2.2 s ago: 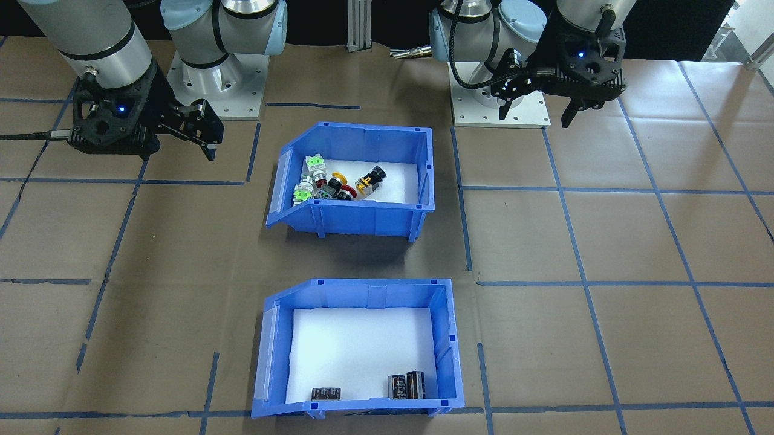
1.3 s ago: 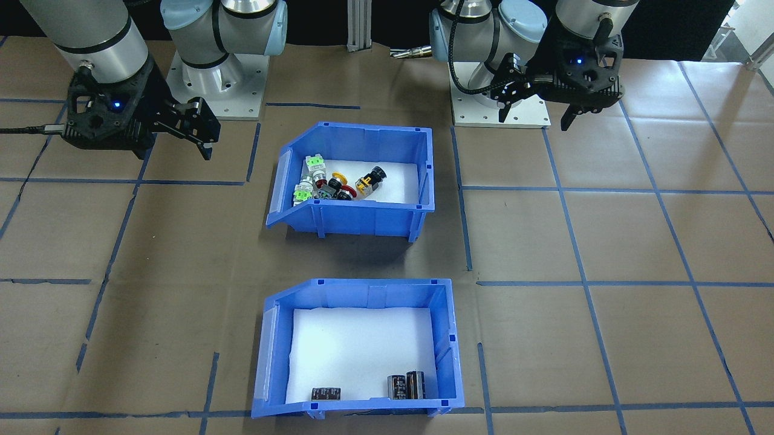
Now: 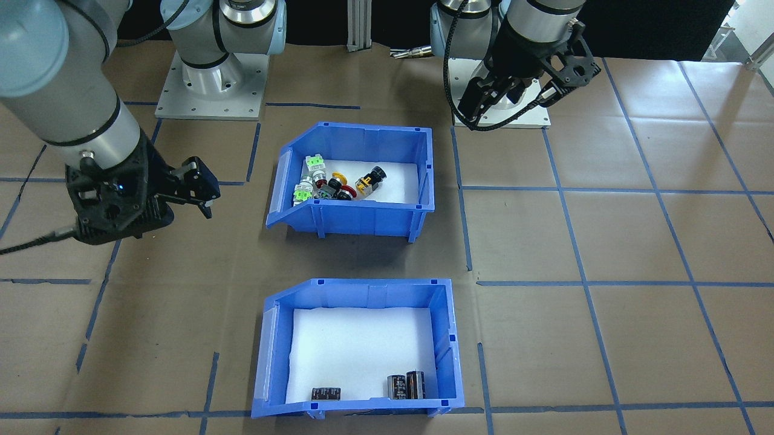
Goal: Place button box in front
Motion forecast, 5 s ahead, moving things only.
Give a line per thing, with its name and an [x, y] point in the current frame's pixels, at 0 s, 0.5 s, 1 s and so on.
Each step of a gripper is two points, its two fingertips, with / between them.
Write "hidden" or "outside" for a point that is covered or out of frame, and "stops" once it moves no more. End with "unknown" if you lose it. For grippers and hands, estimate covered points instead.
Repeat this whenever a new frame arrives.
blue bin with push buttons: [356, 181] [356, 181] [356, 181] [356, 181] [356, 181] [356, 181] [356, 181] [356, 181] [356, 181] [383, 188] [406, 219]
blue bin with black capacitors: [358, 347] [358, 347] [358, 347] [358, 347] [358, 347] [358, 347] [358, 347] [347, 355] [328, 368] [234, 371] [147, 351]
robot's left gripper: [510, 102]/[471, 126] [448, 84]/[430, 120] [408, 98]/[403, 132] [399, 105]/[396, 138] [389, 110]/[387, 143] [382, 110]/[379, 140] [375, 122]/[373, 150] [371, 139]/[370, 150] [367, 146]/[367, 146] [381, 146]/[381, 146] [431, 169]/[431, 169]
robot's right gripper: [207, 213]/[143, 231] [233, 244]/[180, 286] [286, 256]/[251, 308] [366, 263]/[354, 316] [393, 258]/[394, 307] [382, 267]/[384, 314] [376, 292]/[376, 305] [368, 301]/[368, 302] [345, 311]/[345, 312] [265, 321]/[264, 321] [152, 298]/[152, 298]

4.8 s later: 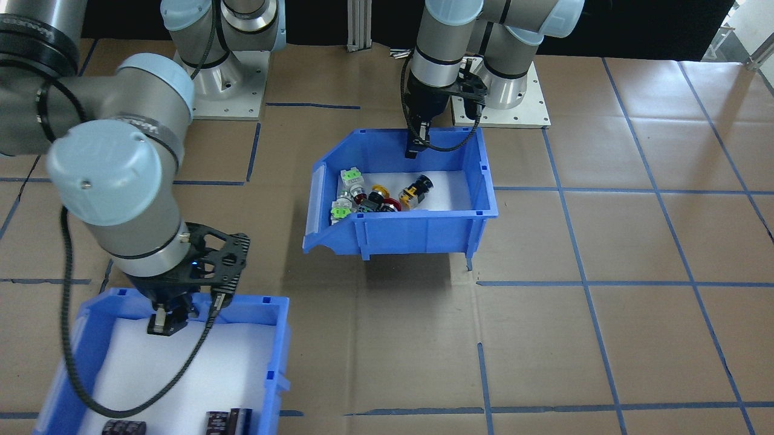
blue bin with push buttons: [403, 193] [412, 257] [421, 322] [396, 346] [371, 369] [362, 377] stops
blue bin with black capacitors: [171, 372] [112, 319] [53, 265] [57, 241] [64, 218] [92, 202] [132, 191] [172, 179] [214, 173] [254, 175] [291, 181]
robot's left gripper: [410, 156]/[410, 156] [444, 195]/[444, 195] [430, 267]/[430, 268] [389, 301]/[390, 315] [371, 291]/[370, 341] [384, 276]/[382, 327] [498, 251]/[479, 299] [590, 195]/[536, 221] [577, 145]/[512, 145] [584, 135]/[516, 129] [594, 134]/[526, 129]
robot's right gripper: [196, 311]/[196, 312] [97, 270]/[96, 270] [67, 213]/[67, 213] [68, 167]/[68, 167] [73, 160]/[73, 160] [79, 157]/[79, 157] [108, 136]/[108, 136] [176, 131]/[176, 131] [229, 130]/[229, 130] [264, 129]/[264, 129] [300, 135]/[300, 135]

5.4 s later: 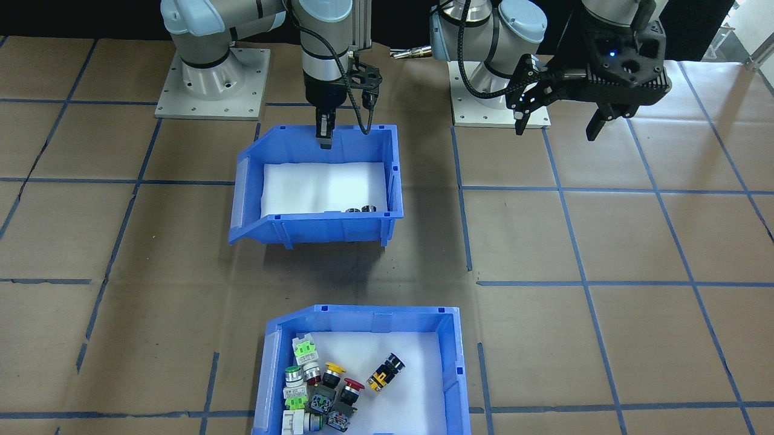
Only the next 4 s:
robot's right gripper: [325, 145]/[325, 145] [330, 154]/[330, 154] [335, 140]/[330, 168] [335, 139]/[328, 168] [313, 134]/[297, 165] [252, 145]/[208, 176] [207, 162]/[141, 178] [201, 177]/[138, 177] [195, 179]/[133, 173]

